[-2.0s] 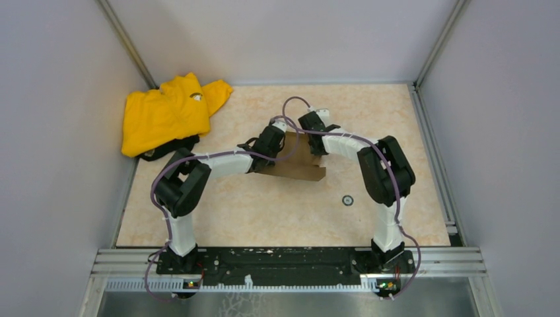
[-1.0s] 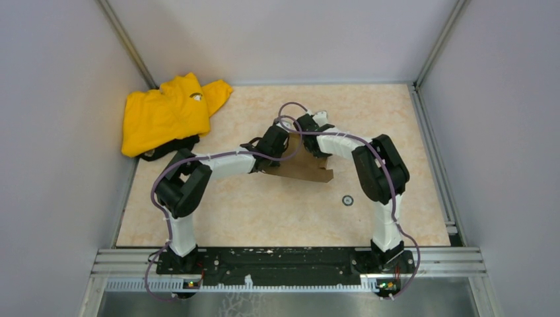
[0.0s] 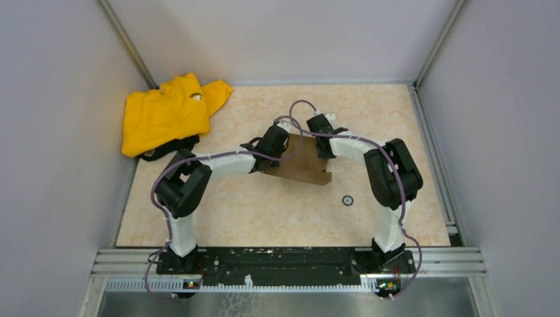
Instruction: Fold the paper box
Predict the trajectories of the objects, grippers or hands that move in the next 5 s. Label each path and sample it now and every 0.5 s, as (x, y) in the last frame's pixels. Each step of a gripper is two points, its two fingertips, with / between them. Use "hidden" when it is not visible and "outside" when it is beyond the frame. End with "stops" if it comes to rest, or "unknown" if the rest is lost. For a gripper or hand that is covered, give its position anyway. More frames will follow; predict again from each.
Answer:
brown cardboard box: (298, 160) (301, 158) (301, 155) (305, 156) (309, 158) (301, 158) (293, 158) (293, 159) (293, 159) (292, 160) (284, 161)
robot's left gripper: (271, 155)/(273, 155) (273, 151)/(277, 153) (267, 145)/(280, 150) (274, 137)/(287, 141) (249, 117)/(263, 118) (243, 130)/(257, 130) (242, 137)/(255, 137) (242, 138)/(255, 138) (242, 138)/(256, 138) (243, 131)/(258, 131) (242, 121)/(258, 122)
robot's right gripper: (330, 156)/(331, 156) (334, 157)/(335, 157) (335, 157)/(335, 157) (337, 158)/(337, 158) (337, 159)/(338, 159) (337, 169)/(338, 169) (310, 174)/(316, 179) (305, 162)/(319, 171) (314, 141)/(326, 141) (309, 148)/(316, 146) (315, 151)/(316, 151)

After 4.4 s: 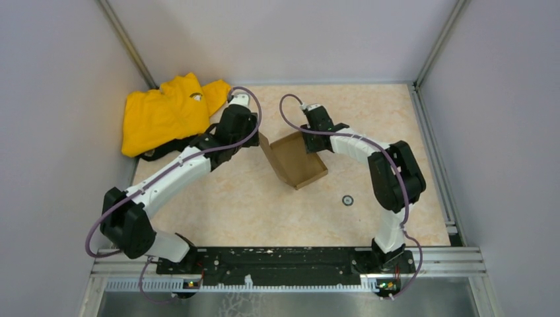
brown cardboard box: (293, 159) (285, 161) (278, 162) (275, 162) (276, 161) (276, 161) (276, 157) (280, 151) (289, 144) (296, 141) (297, 141)
robot's left gripper: (242, 133)/(257, 134) (243, 121)/(259, 121) (236, 125)/(253, 125) (233, 128)/(251, 127) (230, 130)/(248, 129) (226, 129)/(244, 128) (226, 130)/(244, 129) (226, 132)/(244, 131) (227, 140)/(244, 140) (241, 154)/(257, 154) (257, 154)/(271, 155)
robot's right gripper: (309, 149)/(318, 146) (314, 151)/(315, 151) (318, 172)/(321, 173) (297, 153)/(309, 154) (298, 145)/(305, 140) (292, 148)/(298, 142) (295, 146)/(299, 142) (303, 151)/(305, 149) (319, 153)/(320, 153) (323, 159)/(324, 159) (322, 161)/(323, 161)

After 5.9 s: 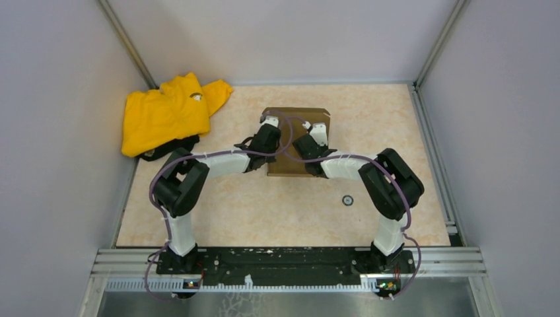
robot's left gripper: (266, 152)/(271, 153) (269, 150)/(270, 150) (269, 150)/(269, 150) (265, 149)/(271, 150) (262, 145)/(274, 148) (258, 135)/(275, 138) (243, 153)/(267, 154) (238, 165)/(262, 166) stops
robot's right gripper: (321, 160)/(322, 160) (321, 160)/(322, 160) (321, 160)/(322, 160) (321, 160)/(322, 160) (315, 160)/(326, 159) (313, 145)/(334, 144) (339, 182)/(358, 185) (341, 199)/(358, 203) (341, 197)/(353, 200) stops

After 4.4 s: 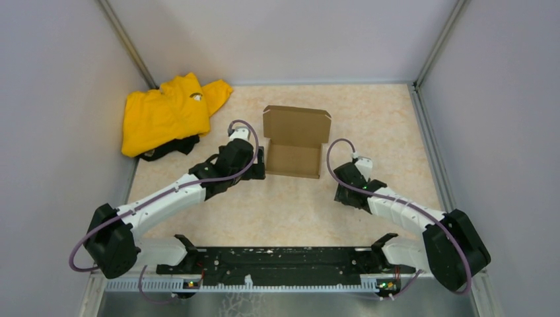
robot's right gripper: (341, 196)/(353, 199) (339, 197)/(351, 200) (340, 197)/(349, 200) (335, 192)/(343, 193) (333, 190)/(342, 191) (338, 190)/(341, 190) (331, 193)/(345, 194) (330, 194)/(344, 195) (330, 193)/(340, 193) stops

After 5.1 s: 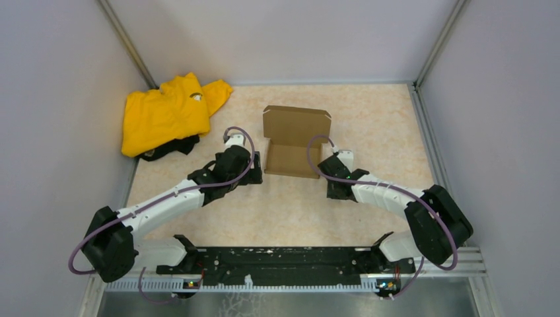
robot's right gripper: (333, 193)/(339, 193) (324, 183)/(339, 183) (324, 177)/(338, 178) (325, 176)/(336, 176) (326, 176)/(336, 176) (326, 171)/(335, 172) (328, 168)/(336, 169) stops

